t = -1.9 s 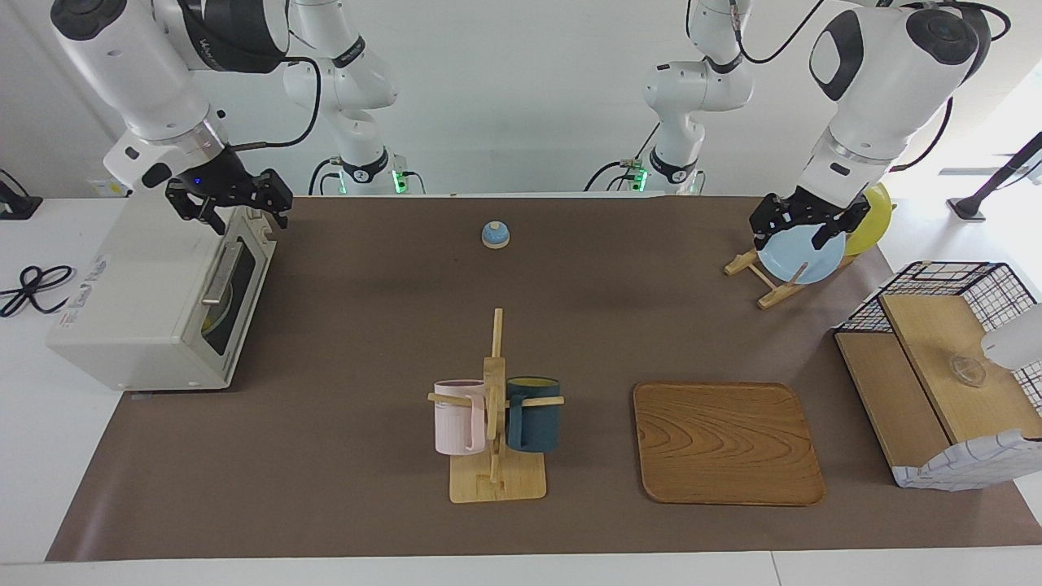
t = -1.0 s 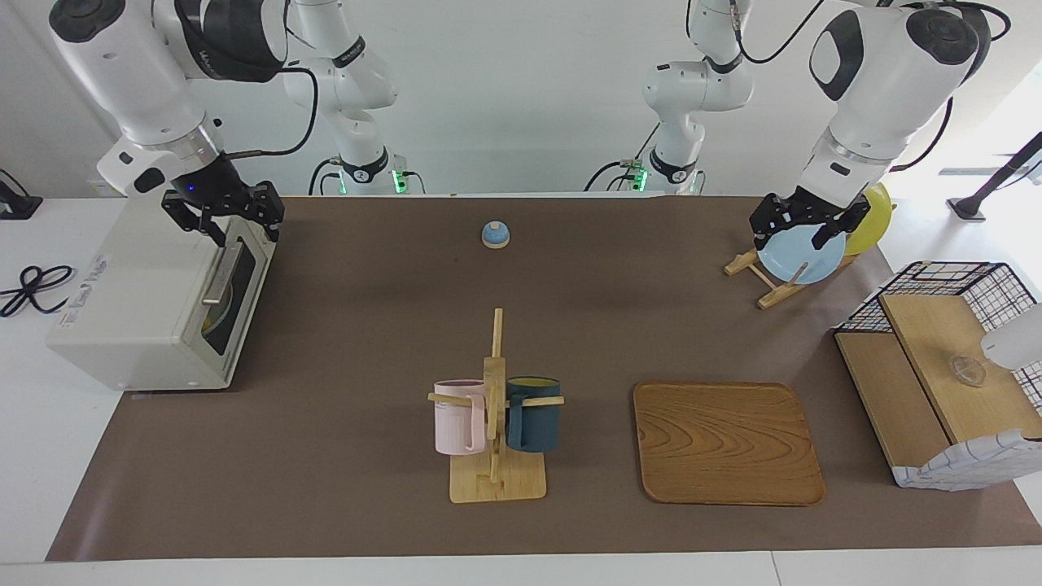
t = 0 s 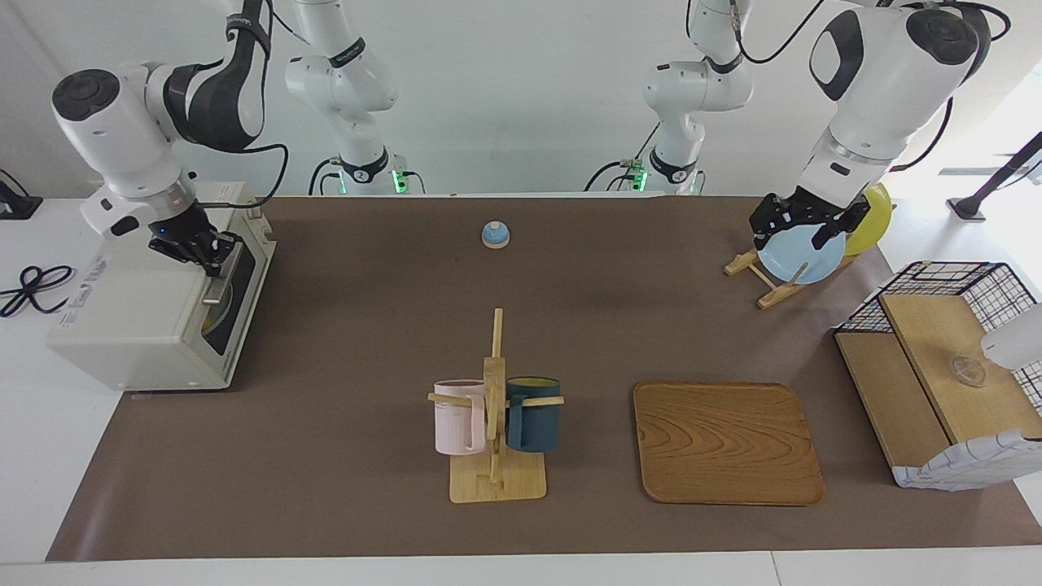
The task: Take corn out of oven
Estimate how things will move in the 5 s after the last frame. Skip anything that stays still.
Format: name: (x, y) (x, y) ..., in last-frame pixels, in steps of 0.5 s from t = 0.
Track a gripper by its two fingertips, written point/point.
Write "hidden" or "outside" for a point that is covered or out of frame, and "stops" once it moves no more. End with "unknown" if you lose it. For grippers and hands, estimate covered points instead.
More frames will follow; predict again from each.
oven door with glass window: (231, 301) (232, 301) (244, 301) (268, 307) (281, 315) (287, 320) stops
robot's right gripper: (214, 272)/(215, 272) (217, 273)/(217, 273) (247, 278)/(248, 278) (300, 301)/(301, 301) (317, 319)/(318, 319) (331, 337)/(331, 337) (356, 339)/(357, 339) (337, 318)/(338, 318) (259, 303)/(281, 304) (267, 303)/(287, 304) (270, 305)/(287, 305)

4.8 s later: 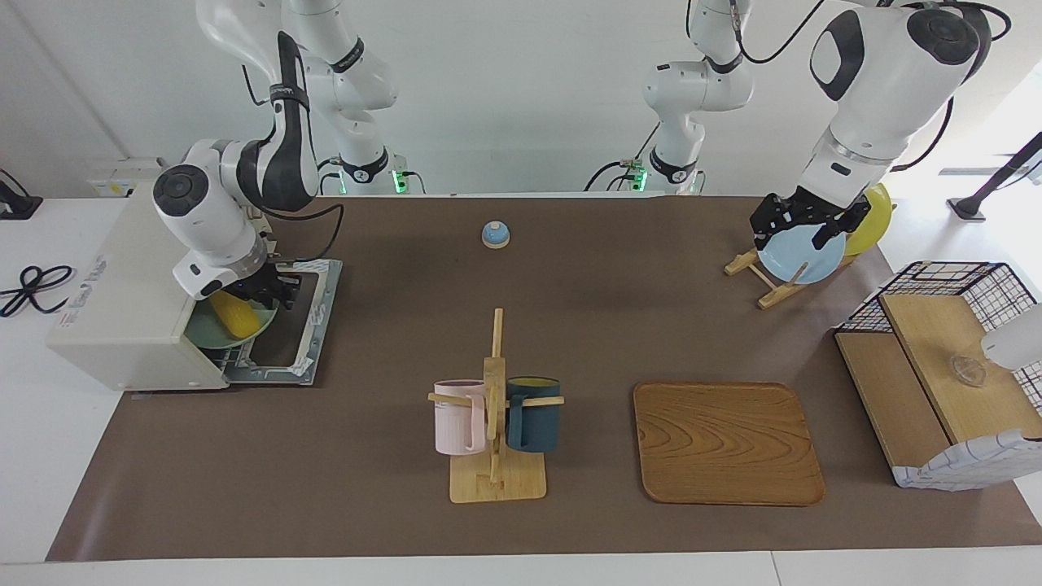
pale green plate: (230, 308) (231, 308) (275, 312) (322, 315) (400, 304) (485, 316) (497, 311) stops
yellow corn cob: (228, 303) (229, 303) (270, 306) (315, 309) (396, 304) (472, 314) (482, 308) stops
robot's left gripper: (763, 246)/(817, 244) (763, 246)/(817, 244) (763, 246)/(817, 244) (763, 246)/(817, 244) (764, 246)/(817, 244) (764, 246)/(818, 244) (764, 246)/(818, 244) (766, 246)/(820, 244) (764, 246)/(818, 245) (760, 246)/(814, 245) (681, 268)/(734, 272)
robot's right gripper: (270, 305)/(289, 306) (271, 304)/(282, 304) (280, 302)/(281, 302) (369, 299)/(370, 299) (445, 296)/(446, 296) (525, 309)/(526, 309) (537, 308)/(540, 308) (520, 309)/(545, 311) (423, 257)/(438, 260) (375, 282)/(375, 282) (332, 288)/(333, 288)

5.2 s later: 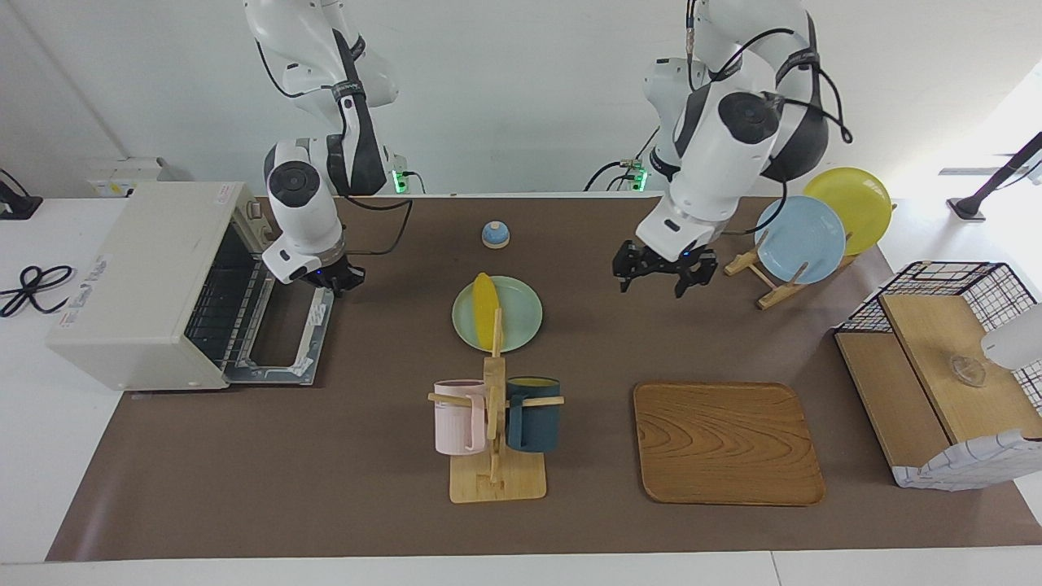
oven door with glass window: (288, 321) (288, 321) (288, 321) (288, 321) (283, 317) (268, 308) (231, 301) stops
yellow corn cob: (487, 311) (487, 311) (487, 311) (487, 311) (487, 311) (487, 311) (488, 311) (512, 317) (601, 342) (680, 396) (709, 435)
robot's left gripper: (626, 290)/(676, 295) (538, 320)/(585, 326) (498, 320)/(543, 329) (480, 321)/(523, 329) (471, 319)/(513, 325) (466, 317)/(508, 321) (476, 321)/(500, 323) (496, 326)/(521, 326) (591, 352)/(617, 351) (671, 411)/(697, 408) (704, 452)/(729, 450)
robot's right gripper: (338, 294)/(338, 294) (337, 295)/(338, 295) (339, 293)/(340, 293) (340, 292)/(340, 292) (336, 286)/(336, 286) (305, 269)/(305, 269) (220, 251)/(220, 251) (228, 253)/(229, 253) (264, 241)/(278, 241) (253, 236)/(306, 233) (256, 234)/(313, 231)

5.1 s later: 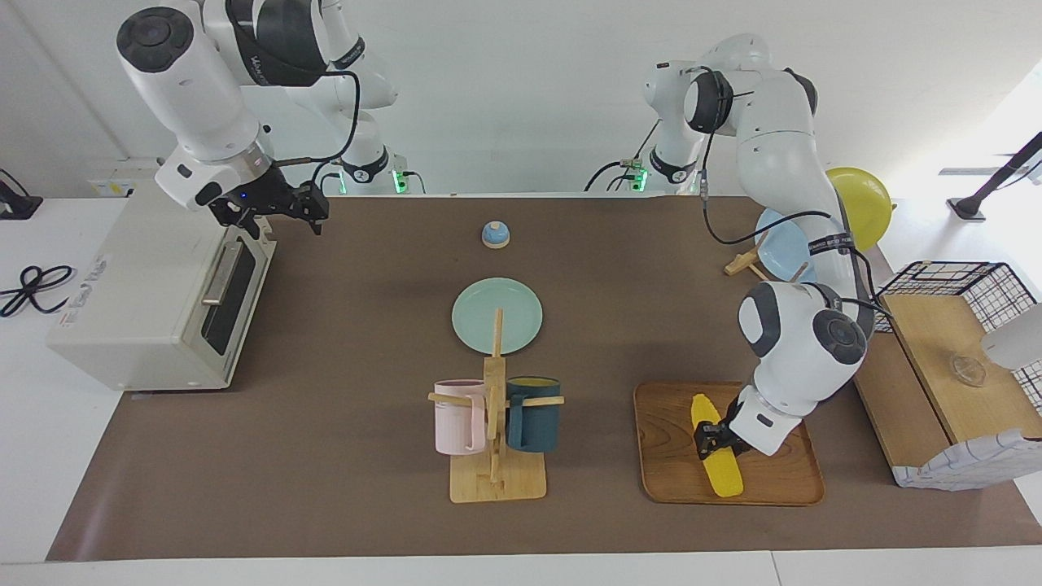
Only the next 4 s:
robot's left gripper: (706, 456)/(731, 455) (711, 458)/(738, 457) (711, 452)/(759, 452) (749, 405)/(801, 405) (772, 324)/(826, 323) (779, 250)/(831, 247) (766, 246)/(818, 244) (777, 241)/(832, 238) (778, 244)/(832, 241)

